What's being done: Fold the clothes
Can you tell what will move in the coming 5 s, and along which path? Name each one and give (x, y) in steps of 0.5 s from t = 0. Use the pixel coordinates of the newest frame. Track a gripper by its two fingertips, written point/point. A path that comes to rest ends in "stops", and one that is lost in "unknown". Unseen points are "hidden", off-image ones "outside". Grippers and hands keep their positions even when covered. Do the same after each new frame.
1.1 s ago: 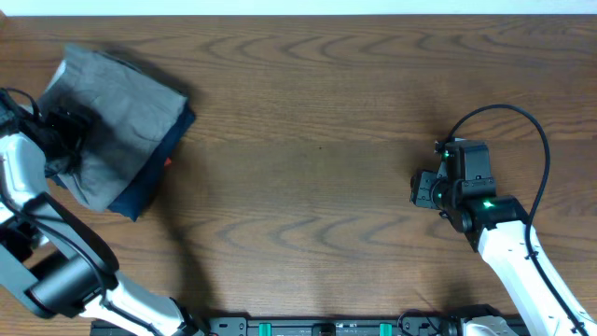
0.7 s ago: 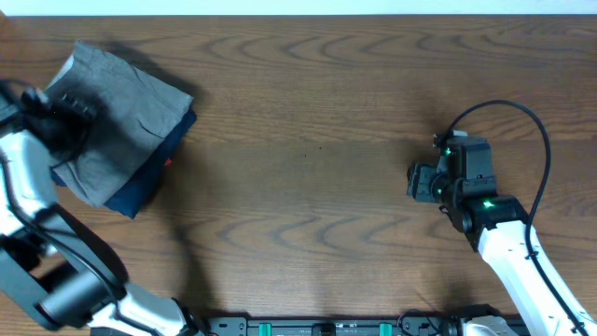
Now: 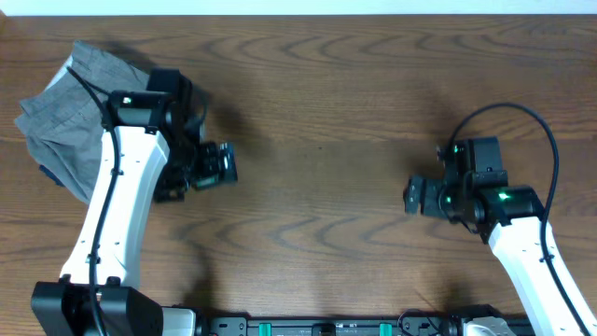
robot's left gripper: (184, 198)/(232, 186) (159, 211)/(210, 202) (127, 257)/(184, 255) (137, 272)/(191, 267) (140, 278)/(194, 273) (140, 279)/(194, 273) (140, 279)/(194, 273) (140, 279)/(194, 273) (145, 241)/(197, 236) (163, 199)/(208, 191) (156, 195)/(201, 185)
robot's right gripper: (406, 196)/(450, 203) (420, 193)/(466, 199) (433, 210)/(481, 219) (434, 236)/(482, 245) (445, 203)/(496, 207) (434, 186)/(485, 184) (429, 189)/(480, 185) stops

